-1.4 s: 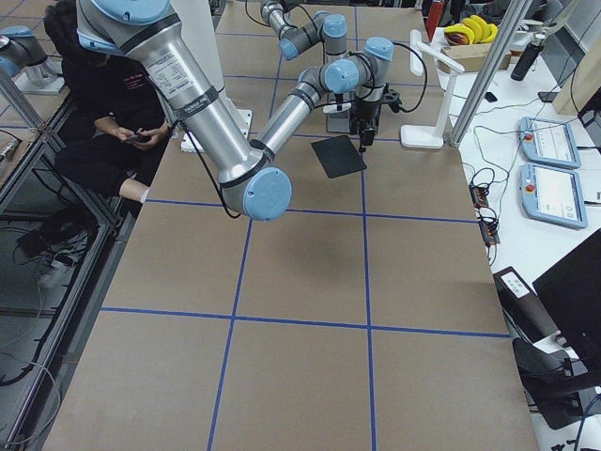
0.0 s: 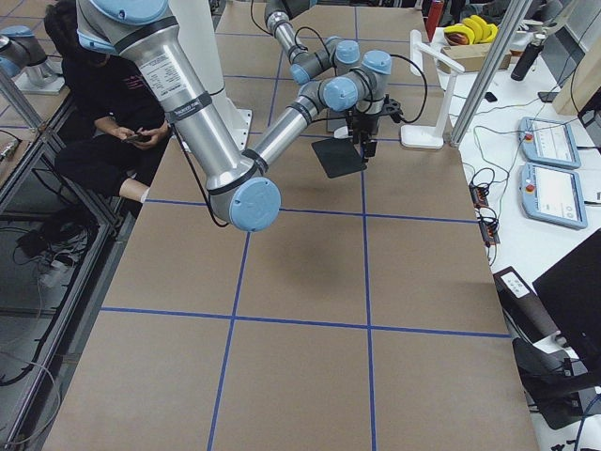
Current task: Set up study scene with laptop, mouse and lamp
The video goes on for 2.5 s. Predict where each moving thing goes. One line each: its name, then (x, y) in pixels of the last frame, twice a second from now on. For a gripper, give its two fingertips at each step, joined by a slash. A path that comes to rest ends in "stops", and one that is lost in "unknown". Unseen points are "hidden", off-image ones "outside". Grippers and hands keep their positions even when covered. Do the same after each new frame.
robot's left gripper: (348, 128)/(349, 136) (346, 124)/(347, 135) (335, 81)/(333, 90) (348, 31)/(343, 40) outside/(352, 2) outside
robot's right gripper: (355, 145)/(364, 162) (370, 140)/(378, 158) (385, 174)/(392, 196) (377, 215)/(381, 240) (369, 230)/(371, 258) (354, 242)/(355, 270)

